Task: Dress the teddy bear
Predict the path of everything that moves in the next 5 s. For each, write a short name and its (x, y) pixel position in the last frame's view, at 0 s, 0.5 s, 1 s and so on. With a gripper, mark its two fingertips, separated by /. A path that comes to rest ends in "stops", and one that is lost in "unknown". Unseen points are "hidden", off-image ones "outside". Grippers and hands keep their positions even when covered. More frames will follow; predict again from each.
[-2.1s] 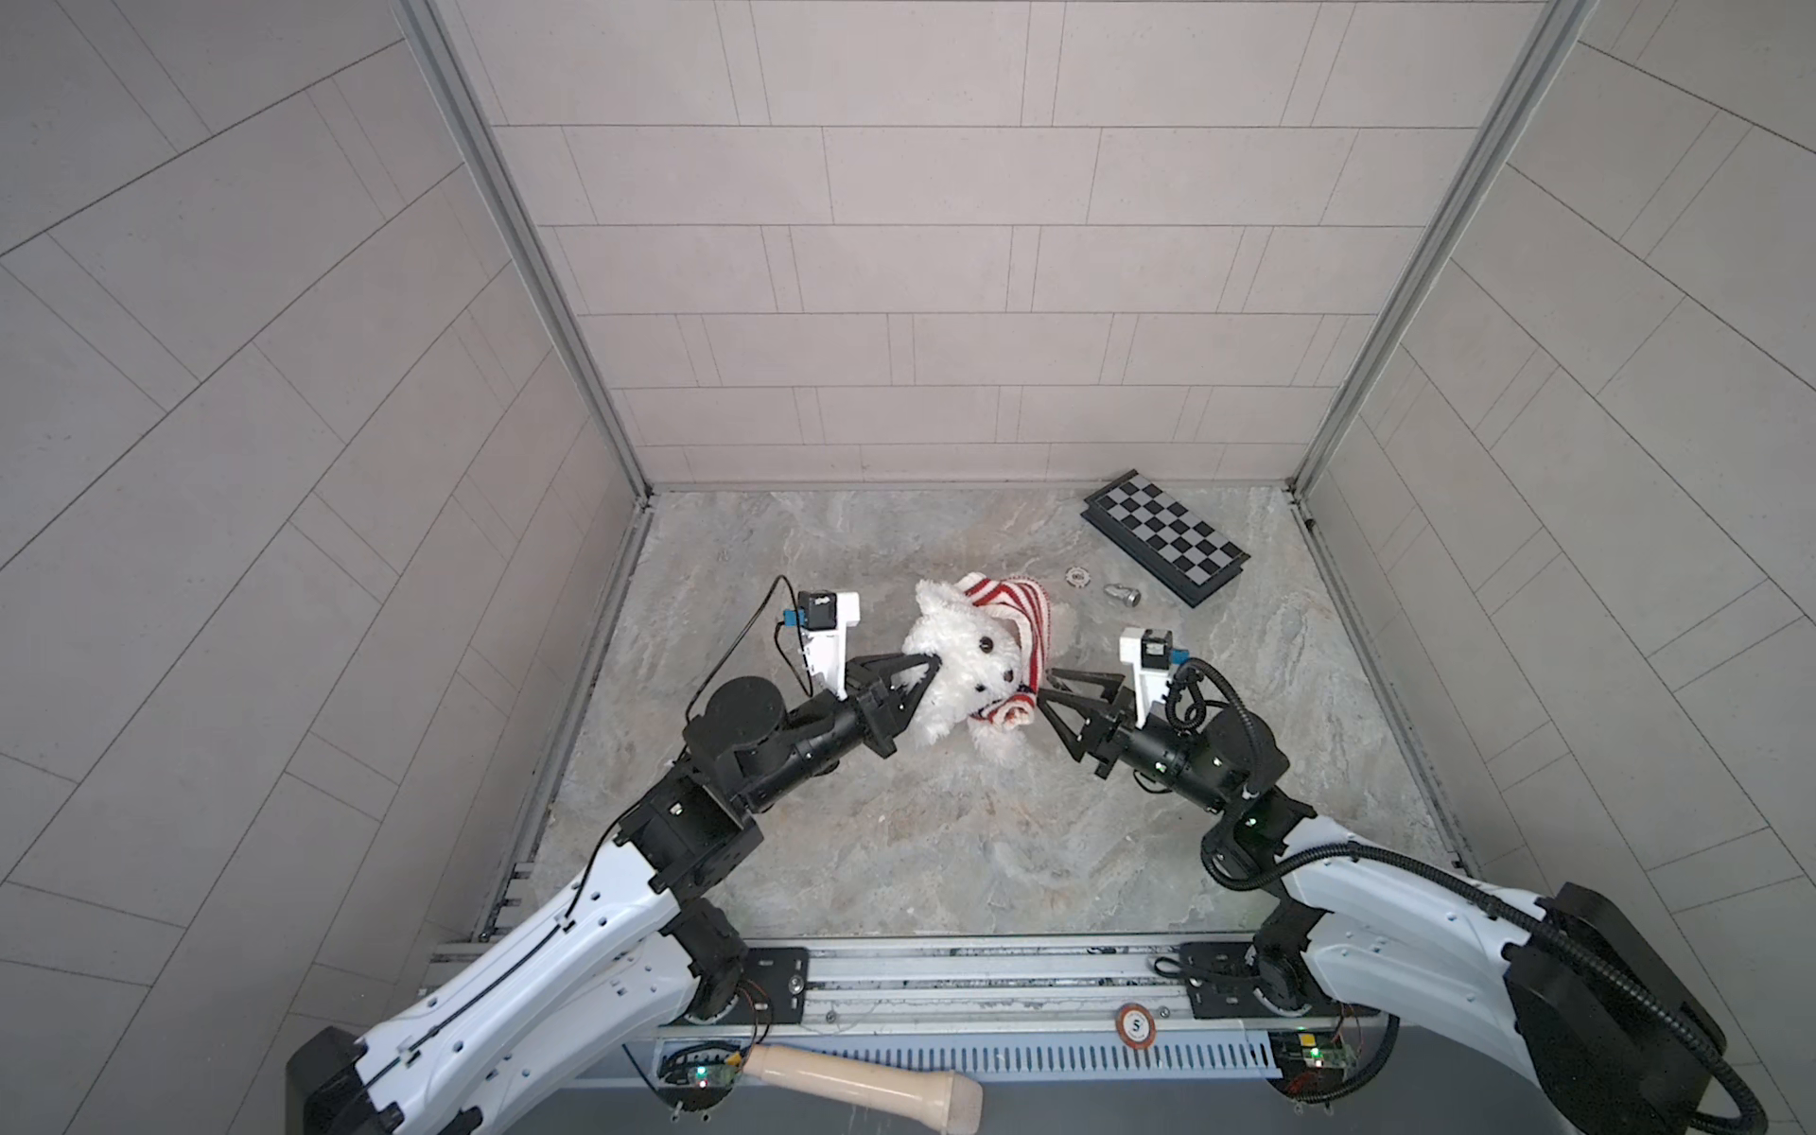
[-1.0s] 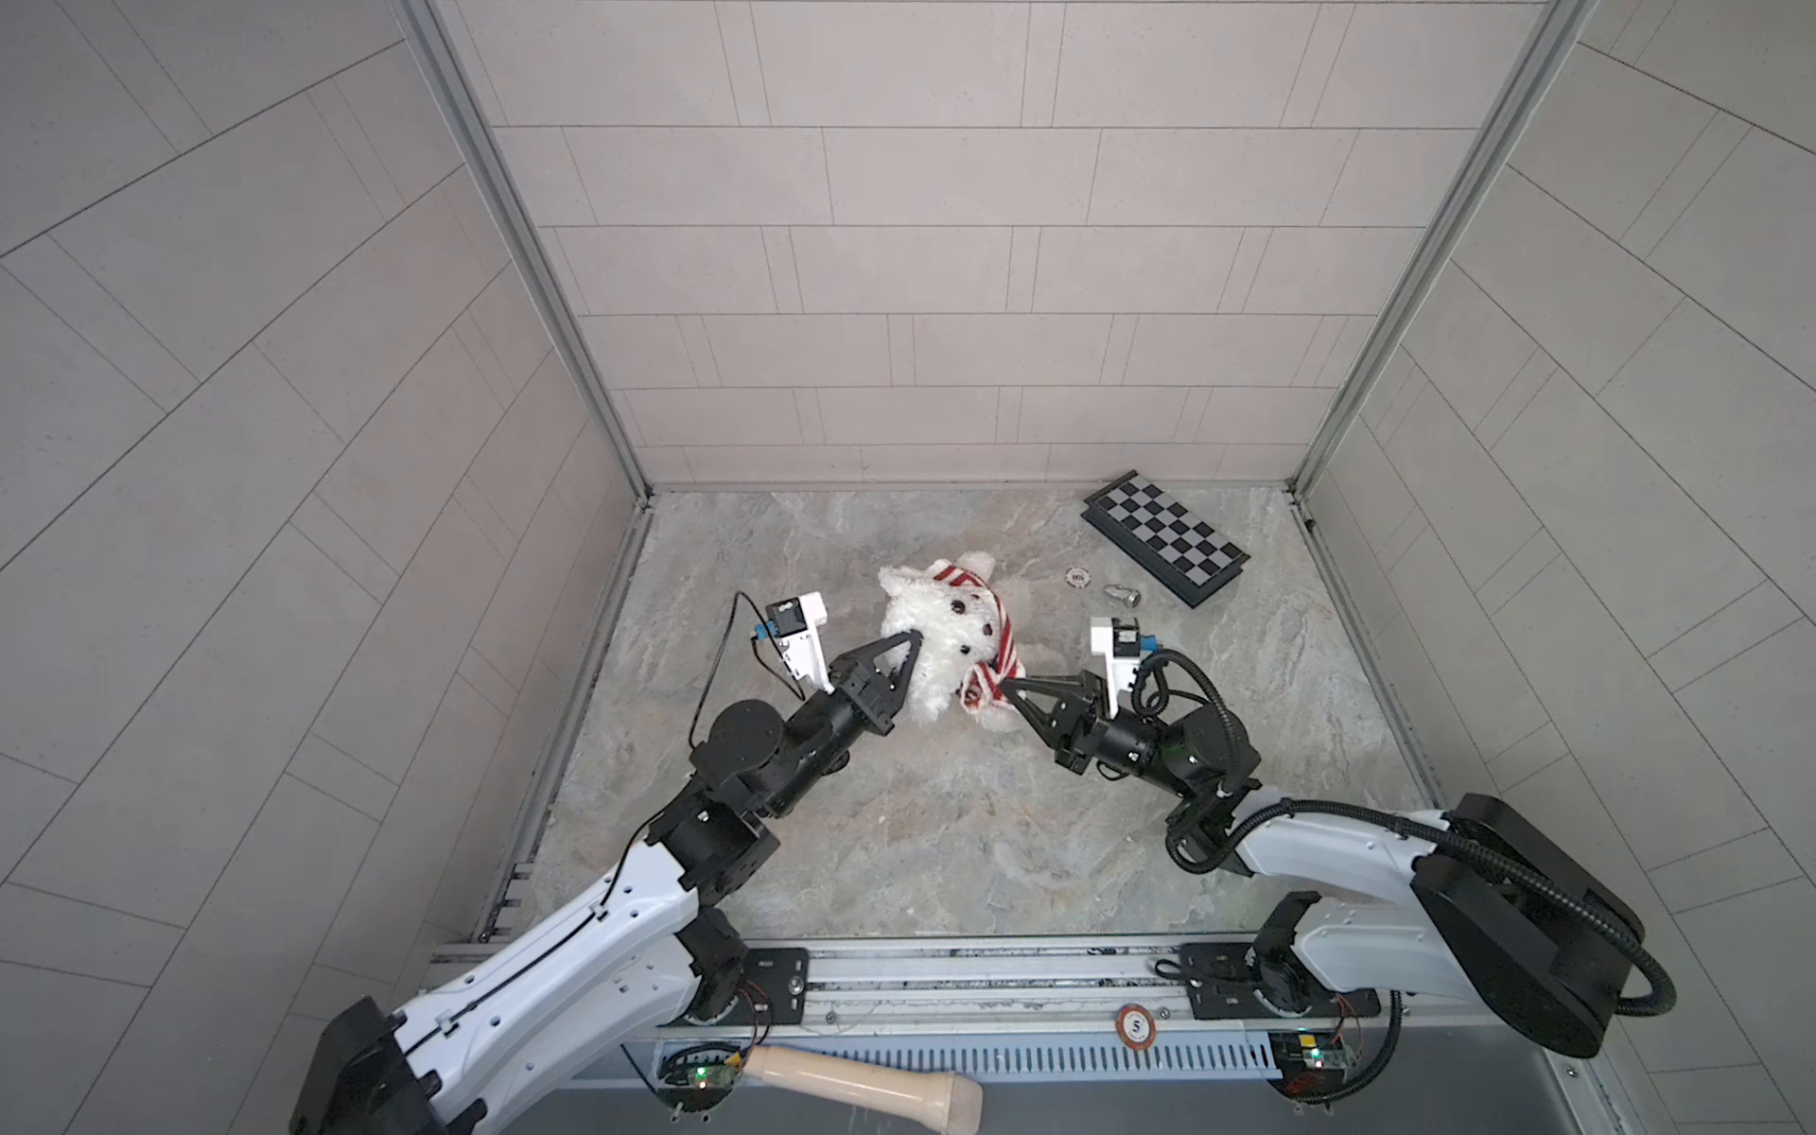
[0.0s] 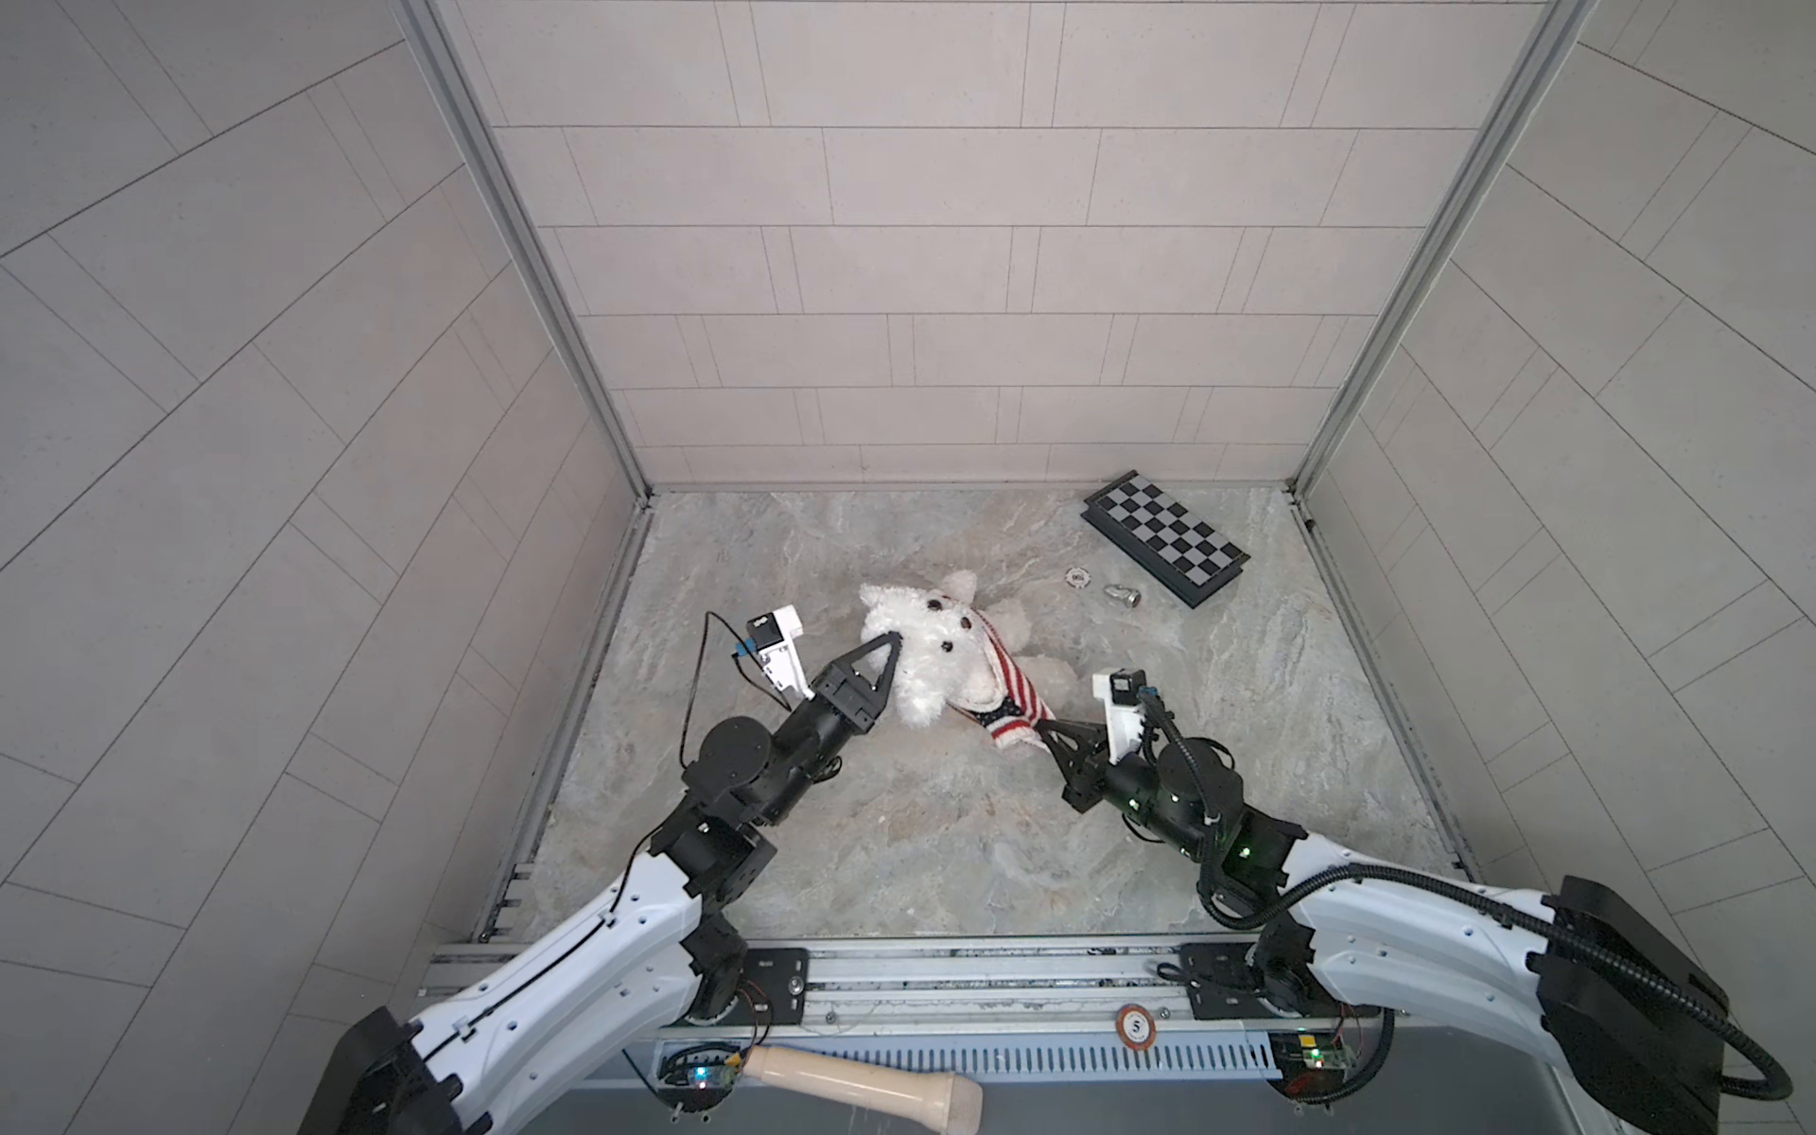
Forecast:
white teddy bear: (956, 658) (959, 681) (932, 674) (885, 668) (846, 684) (919, 718) (945, 729) (942, 735) stops
red and white striped sweater: (1002, 687) (999, 707) (965, 709) (898, 716) (834, 735) (917, 724) (917, 746) stops
left gripper: (902, 641)/(897, 633) (905, 664)/(899, 655) (905, 662)/(897, 653) (872, 657)/(865, 646) (897, 684)/(888, 675) (1021, 772)/(1024, 760) (1027, 755)/(1030, 732) (917, 735)/(931, 709) (919, 741)/(931, 721) (922, 752)/(936, 724) (904, 740)/(909, 729)
right gripper: (1036, 732)/(1041, 724) (1030, 741)/(1036, 732) (1026, 747)/(1045, 721) (1013, 731)/(1043, 689) (1061, 687)/(1101, 658) (1101, 709)/(1112, 701) (1073, 738)/(1087, 729) (993, 755)/(1033, 729) (987, 760)/(1021, 738) stops

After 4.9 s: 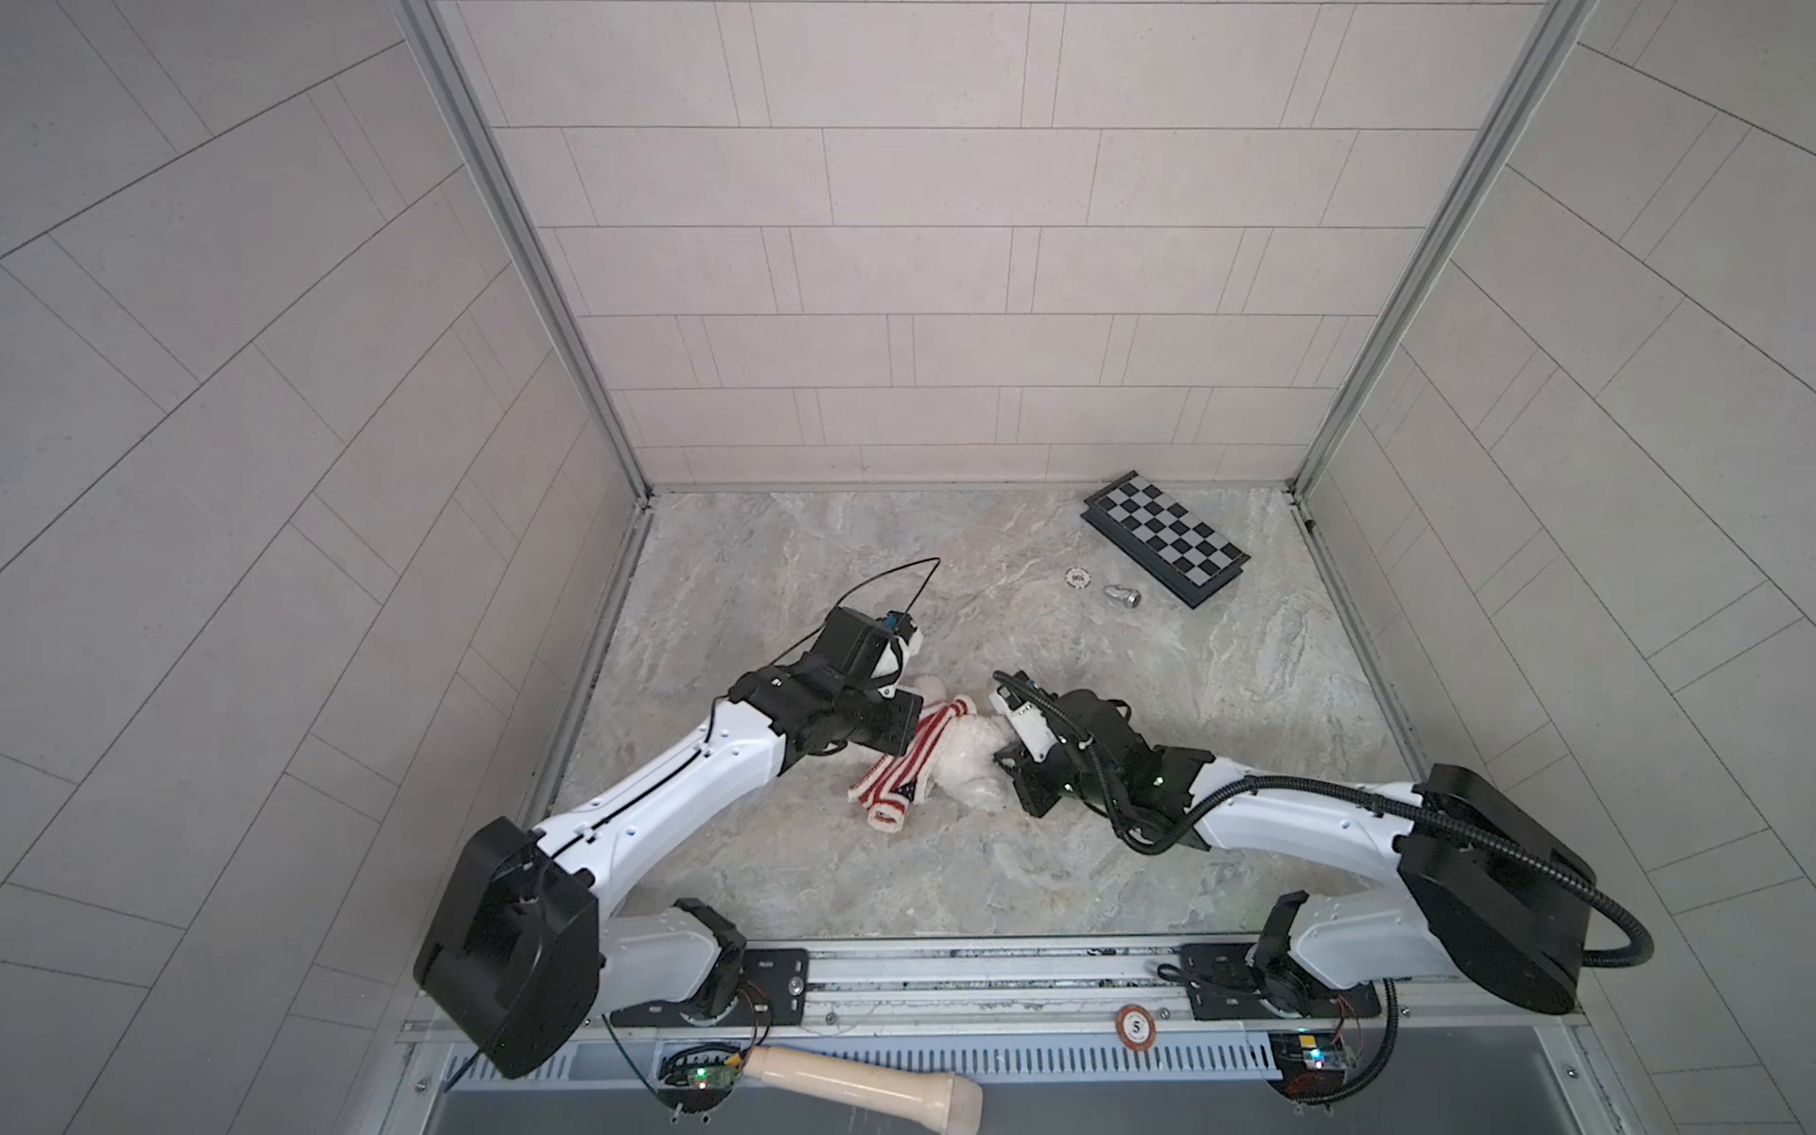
white teddy bear: (939, 743) (942, 746) (959, 763) (957, 766) (961, 764) (962, 713) (955, 710) (956, 709) (956, 709) (956, 709) (979, 701)
red and white striped sweater: (908, 758) (911, 755) (922, 763) (917, 763) (921, 763) (936, 707) (939, 697) stops
left gripper: (911, 743)/(917, 732) (877, 726)/(880, 715) (894, 726)/(897, 715) (884, 717)/(887, 708) (892, 722)/(894, 713) (885, 749)/(892, 717) (914, 784)/(925, 752) (993, 843)/(1010, 814) (1036, 814)/(987, 772) (1027, 797)/(990, 769) (973, 735)/(968, 718)
right gripper: (993, 758)/(1013, 741) (1010, 766)/(1024, 749) (1019, 780)/(1033, 763) (1026, 818)/(1042, 787) (1025, 819)/(1042, 787) (1027, 747)/(1044, 729) (1011, 743)/(1037, 726) (1104, 692)/(1115, 684) (1121, 698)/(1132, 690) (1124, 698)/(1135, 690) (1138, 695)/(1172, 690)

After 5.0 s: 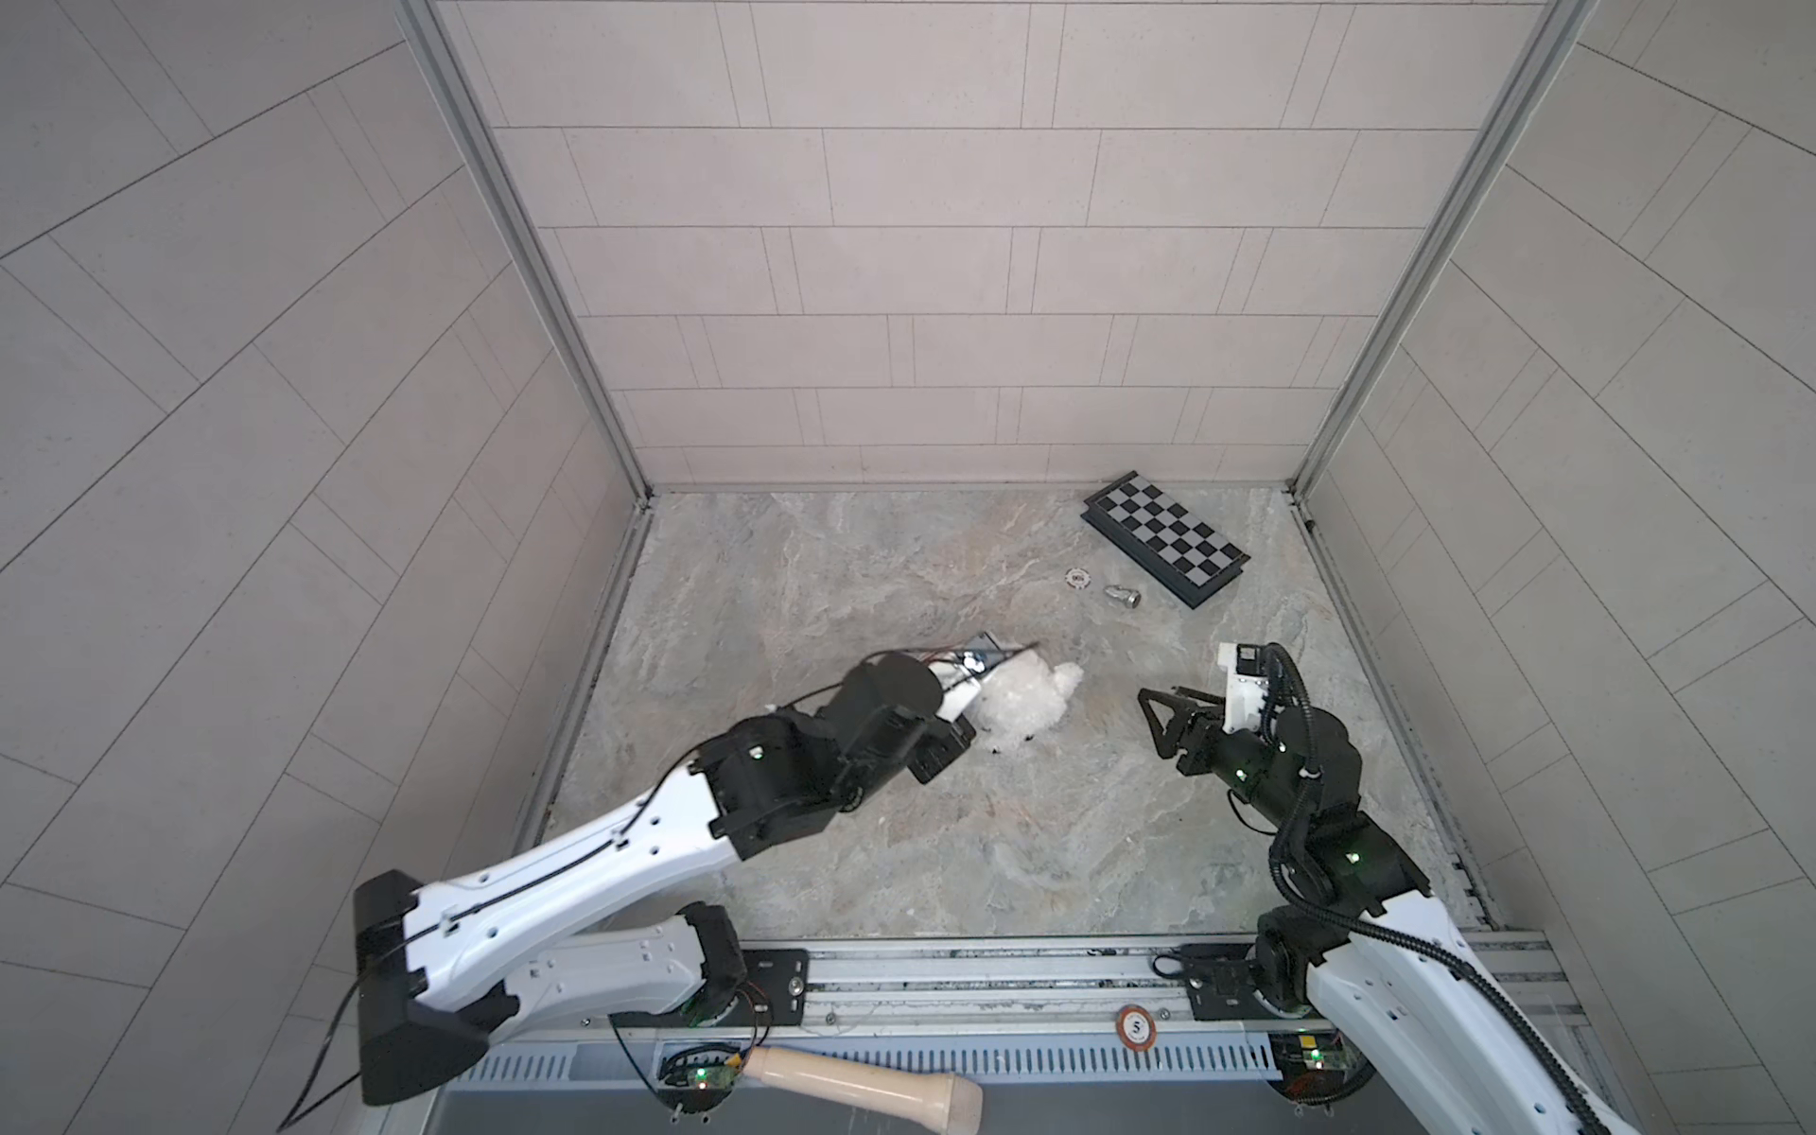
white teddy bear: (979, 701) (1036, 701) (1010, 664) (999, 684) (990, 712) (984, 722) (982, 727) (984, 729) (985, 702) (991, 704) (1001, 718)
red and white striped sweater: (948, 698) (1019, 729) (999, 695) (1027, 707) (999, 729) (997, 737) (996, 741) (996, 743) (984, 713) (988, 711) (1003, 722)
left gripper: (973, 735)/(968, 718) (982, 670)/(979, 647) (959, 667)/(953, 658) (953, 690)/(950, 681) (939, 738)/(936, 729) (927, 691)/(922, 683) (924, 669)/(921, 660) (929, 676)/(926, 667) (929, 666)/(926, 658) (943, 684)/(939, 675) (962, 706)/(956, 697)
right gripper: (1138, 695)/(1172, 690) (1152, 684)/(1192, 672) (1126, 707)/(1163, 695) (1058, 695)/(1090, 684) (1024, 721)/(1050, 707) (1028, 739)/(1052, 725) (1030, 748)/(1053, 734) (1030, 755)/(1053, 741) (1047, 734)/(1070, 716) (1046, 718)/(1062, 701) (1032, 721)/(1041, 709)

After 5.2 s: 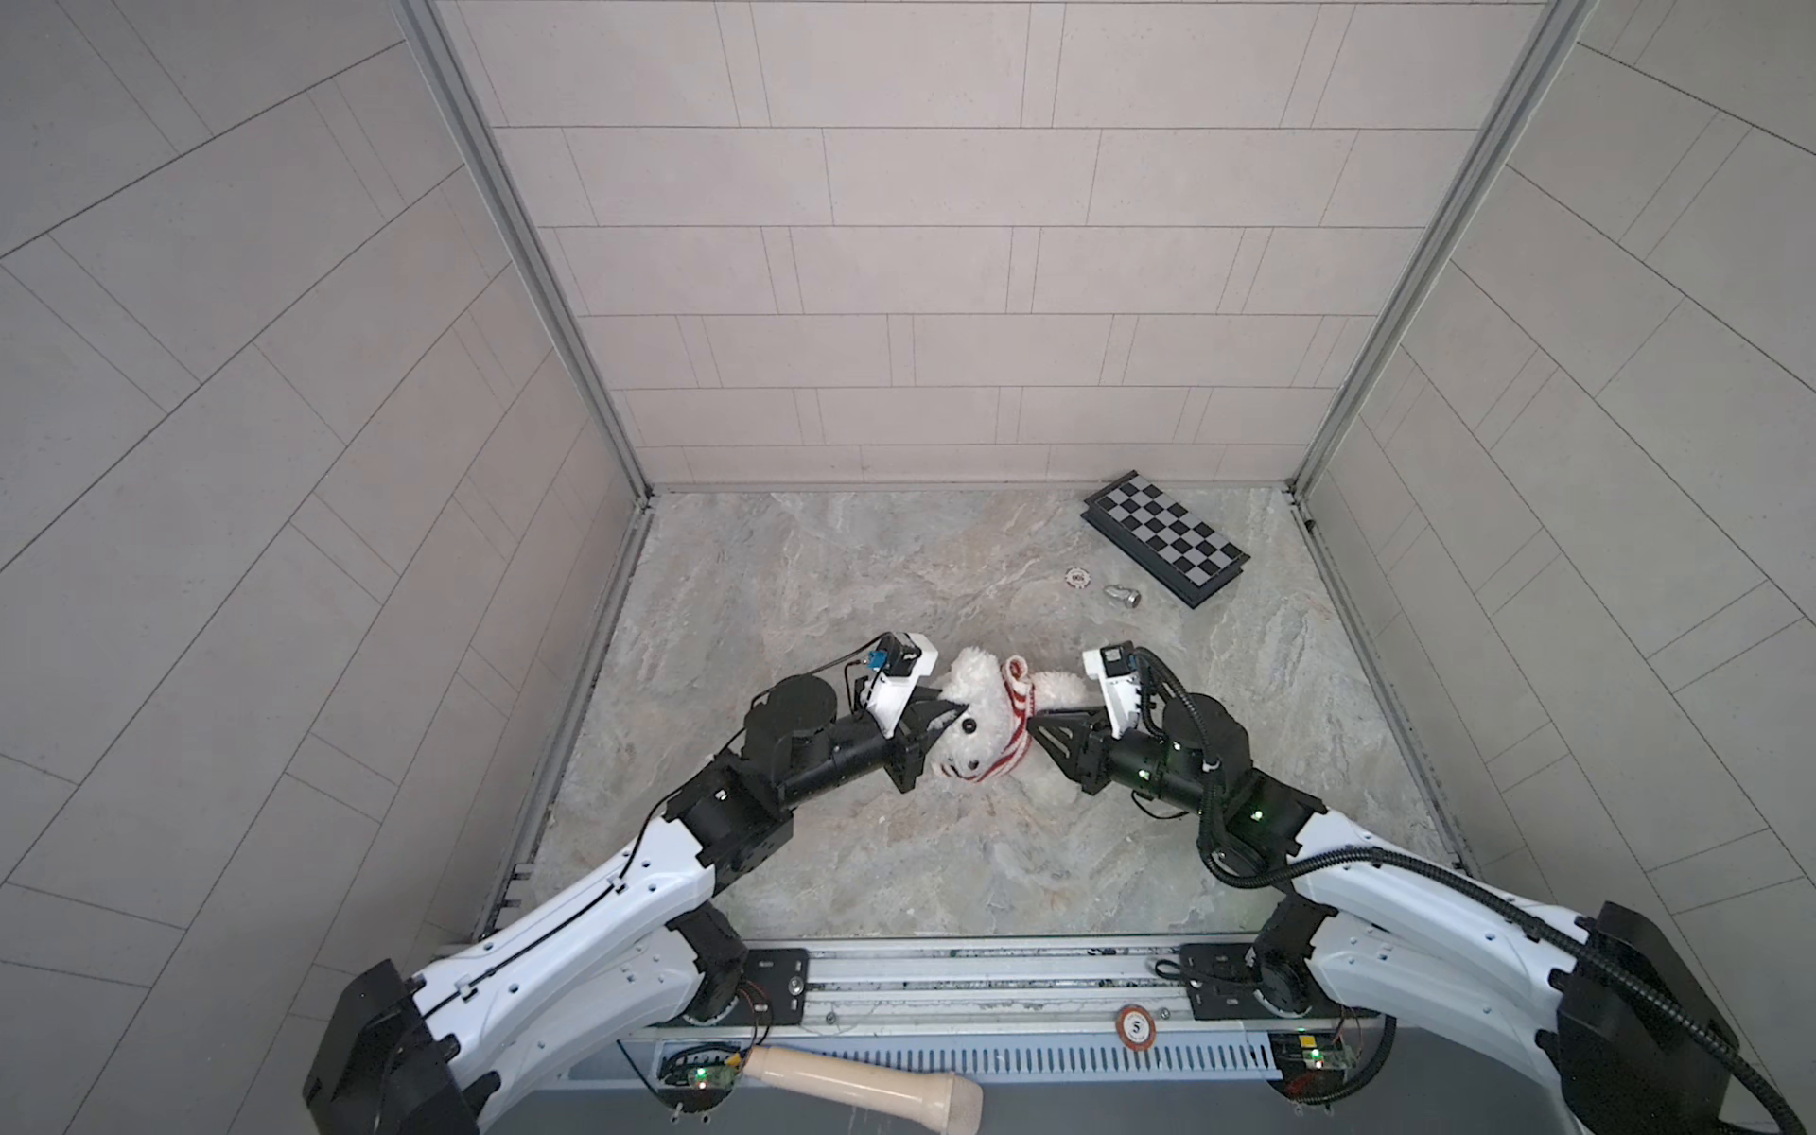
white teddy bear: (1004, 718) (1004, 718) (1005, 725) (1007, 733) (1007, 739) (1005, 739) (995, 721) (985, 691) (980, 676) (970, 659) (965, 665)
red and white striped sweater: (1007, 721) (1010, 718) (1020, 725) (1031, 733) (1039, 741) (1031, 745) (1012, 725) (1008, 697) (1013, 686) (1006, 673) (999, 678)
left gripper: (968, 709)/(962, 701) (970, 714)/(964, 708) (964, 721)/(958, 714) (955, 728)/(950, 720) (946, 730)/(940, 722) (939, 726)/(934, 720) (936, 704)/(930, 696) (933, 666)/(929, 659) (933, 651)/(931, 642) (923, 631)/(920, 623) (915, 638)/(912, 630)
right gripper: (1027, 724)/(1036, 712) (1018, 728)/(1026, 719) (1041, 728)/(1048, 720) (1073, 727)/(1078, 719) (1096, 730)/(1099, 721) (1094, 736)/(1099, 726) (1075, 738)/(1089, 722) (1046, 731)/(1072, 705) (1024, 713)/(1049, 692) (1032, 703)/(1039, 692) (1044, 711)/(1056, 691)

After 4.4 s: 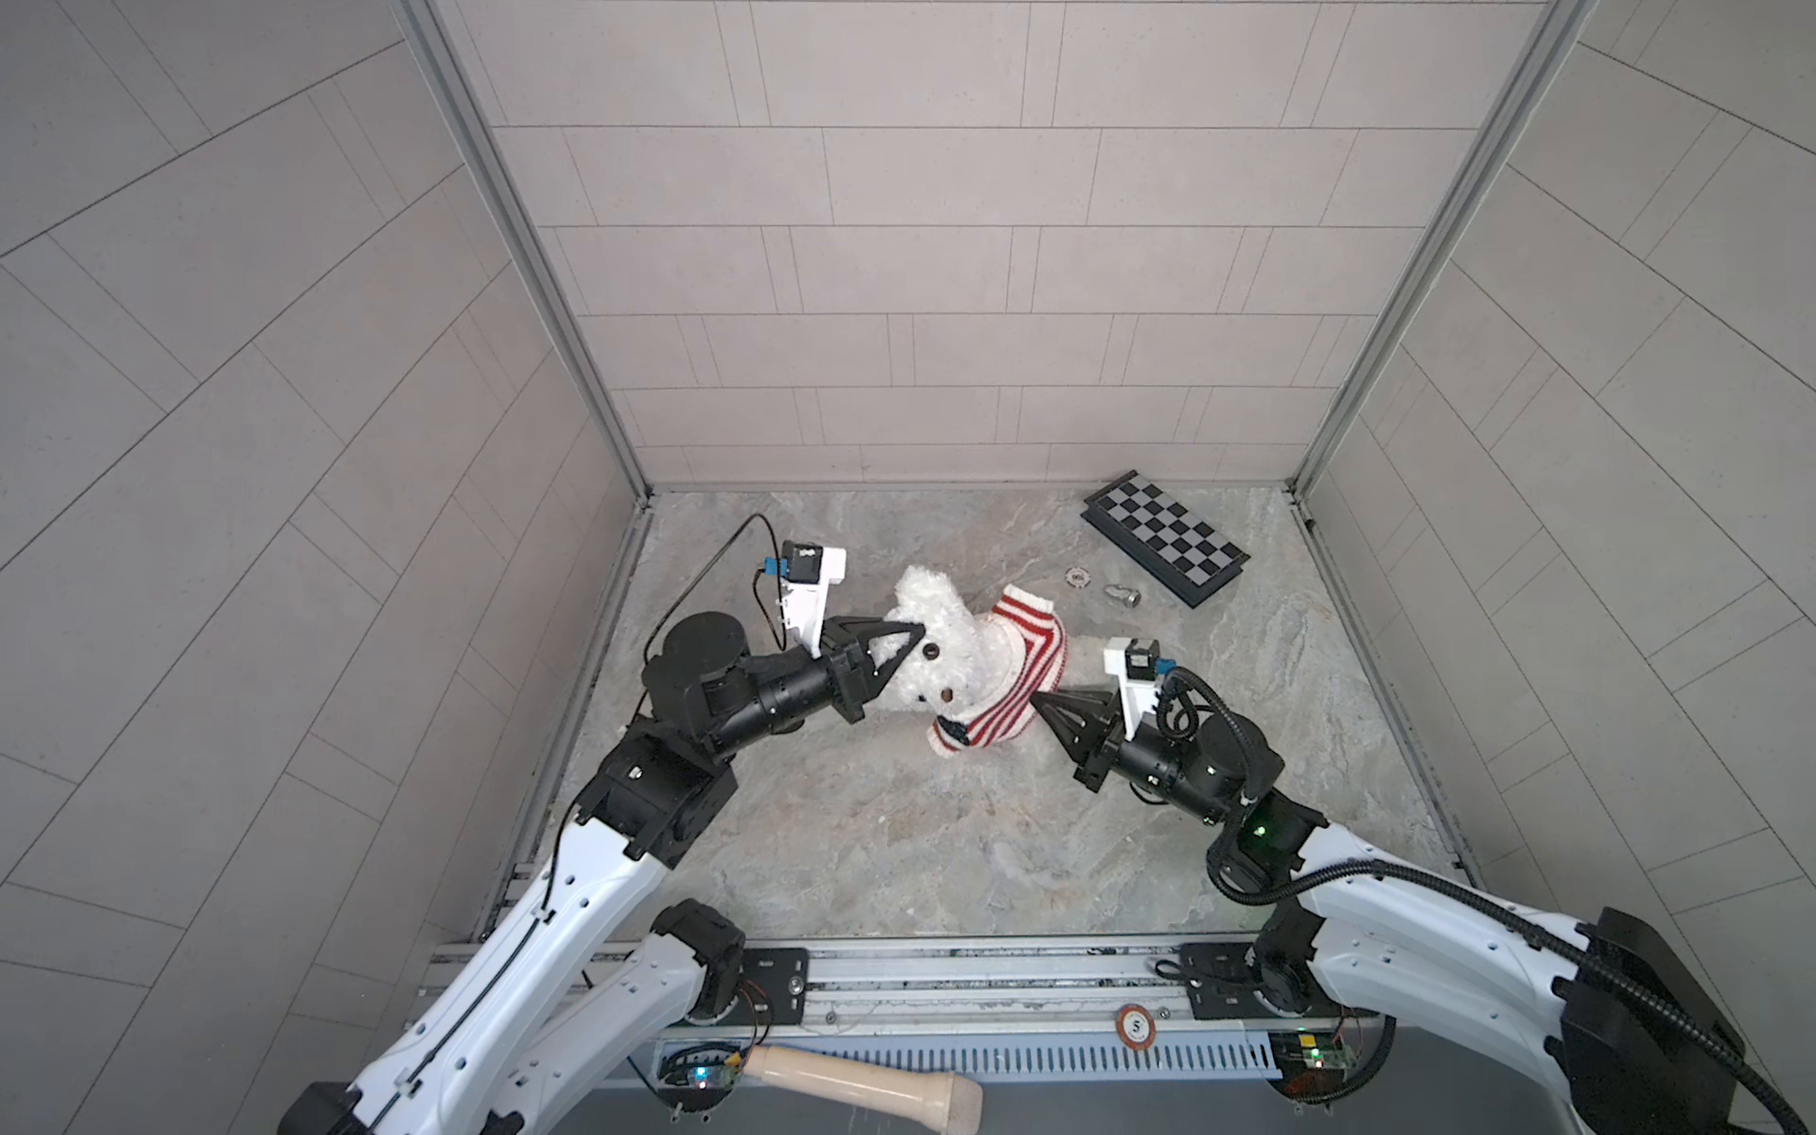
white teddy bear: (970, 658) (966, 664) (962, 670) (962, 713) (956, 739) (957, 740) (970, 738) (963, 731) (948, 713) (934, 700) (942, 719)
red and white striped sweater: (1007, 672) (1000, 677) (993, 681) (1012, 730) (1019, 756) (1021, 754) (1024, 752) (1023, 743) (993, 726) (950, 720) (950, 747)
left gripper: (925, 630)/(922, 621) (917, 637)/(914, 629) (908, 644)/(905, 636) (909, 689)/(906, 680) (901, 723)/(898, 714) (891, 716)/(888, 708) (880, 692)/(877, 684) (871, 685)/(866, 677) (872, 676)/(867, 668) (895, 667)/(890, 657) (926, 659)/(923, 648)
right gripper: (1030, 701)/(1036, 692) (1041, 709)/(1053, 691) (1053, 718)/(1070, 690) (1070, 734)/(1088, 688) (1071, 750)/(1081, 717) (1082, 742)/(1086, 728) (1104, 735)/(1107, 726) (1100, 730)/(1105, 721) (1088, 725)/(1100, 700) (1065, 706)/(1091, 659) (1046, 661)/(1082, 624)

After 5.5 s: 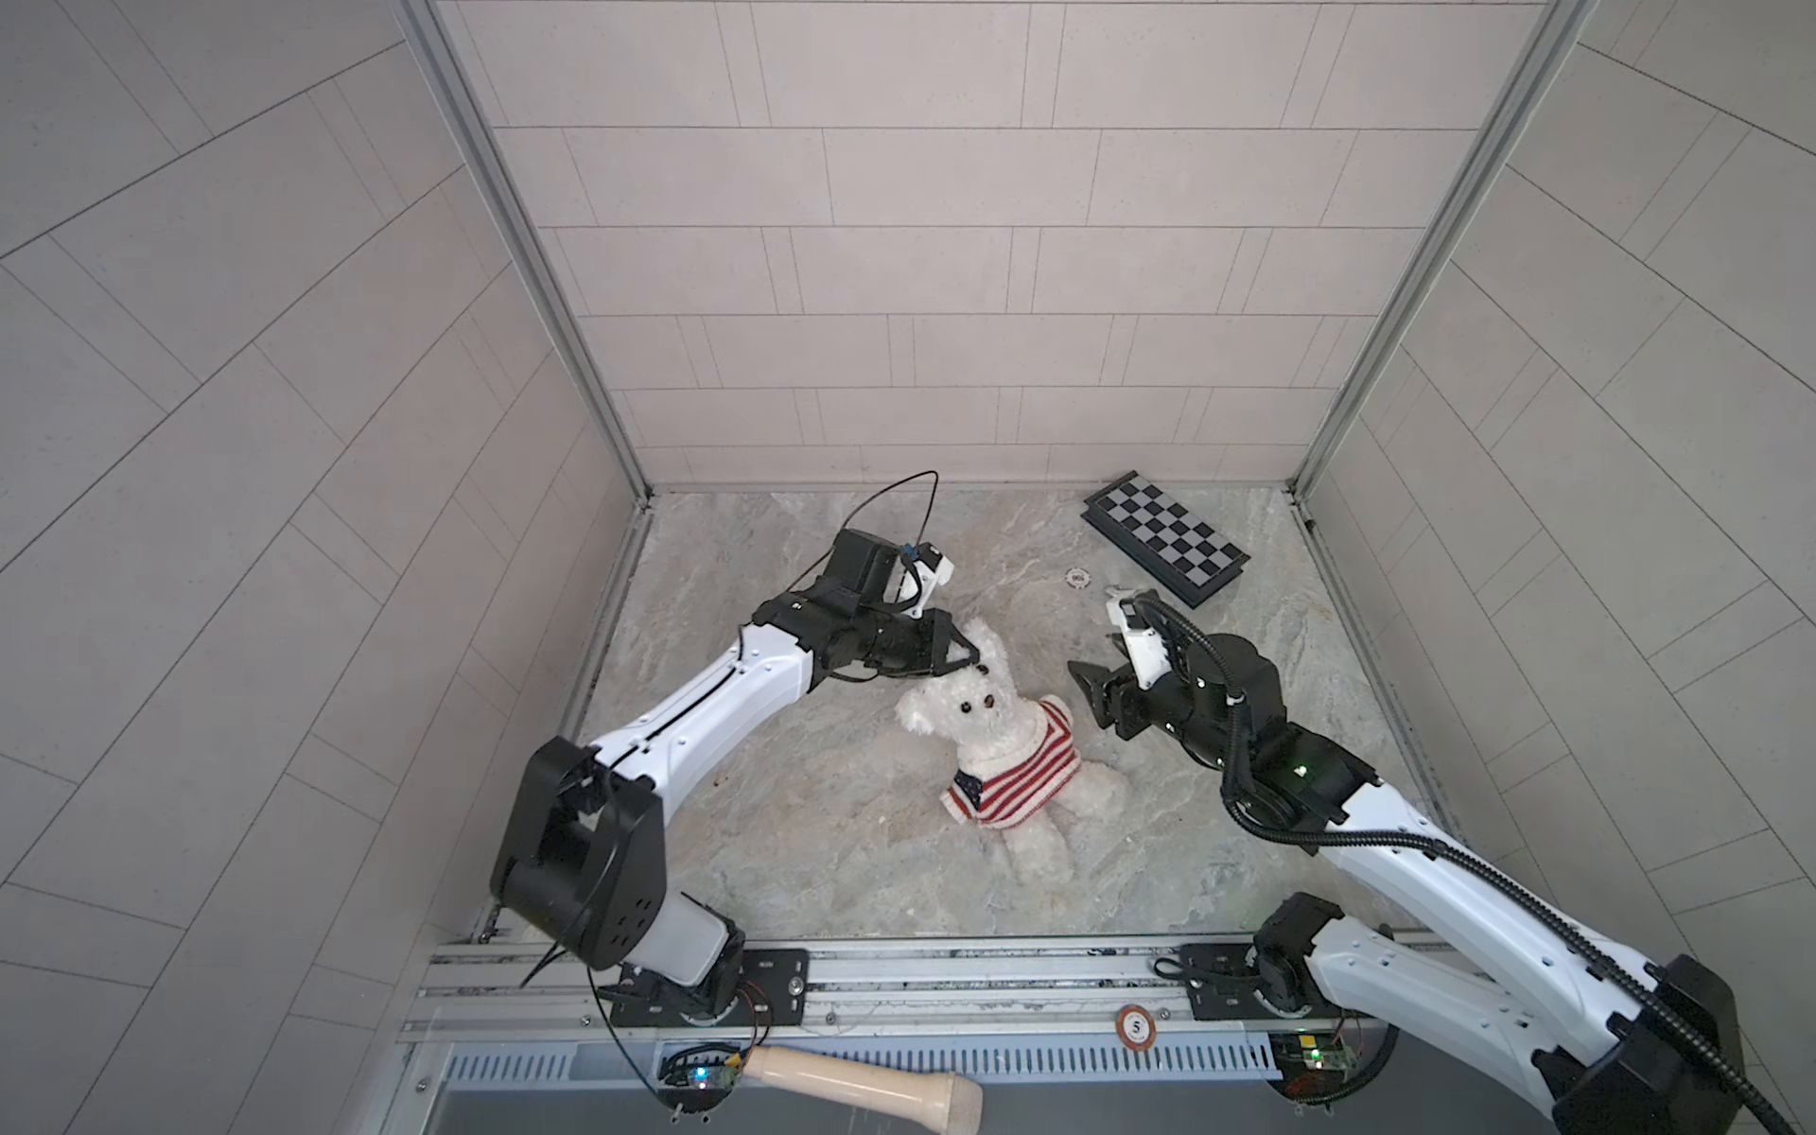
white teddy bear: (1004, 749) (1019, 741) (1006, 732) (1006, 732) (1007, 732) (1002, 725) stops
red and white striped sweater: (1016, 772) (1021, 755) (1006, 745) (1007, 743) (1006, 742) (999, 739) (989, 737) (981, 736) (985, 740) stops
left gripper: (979, 661)/(976, 650) (965, 627)/(962, 616) (910, 674)/(905, 665) (871, 688)/(868, 679) (864, 686)/(861, 677) (895, 731)/(892, 723) (929, 768)/(926, 759) (932, 745)/(925, 734) (952, 756)/(943, 737) (957, 749)/(949, 727) (967, 751)/(959, 729)
right gripper: (1067, 664)/(1107, 644) (1041, 692)/(1075, 681) (973, 703)/(999, 690) (949, 700)/(971, 690) (954, 702)/(971, 695) (967, 695)/(981, 690) (974, 688)/(987, 682) (969, 685)/(980, 679) (975, 689)/(984, 684) (983, 696)/(991, 693) (994, 701)/(1003, 695)

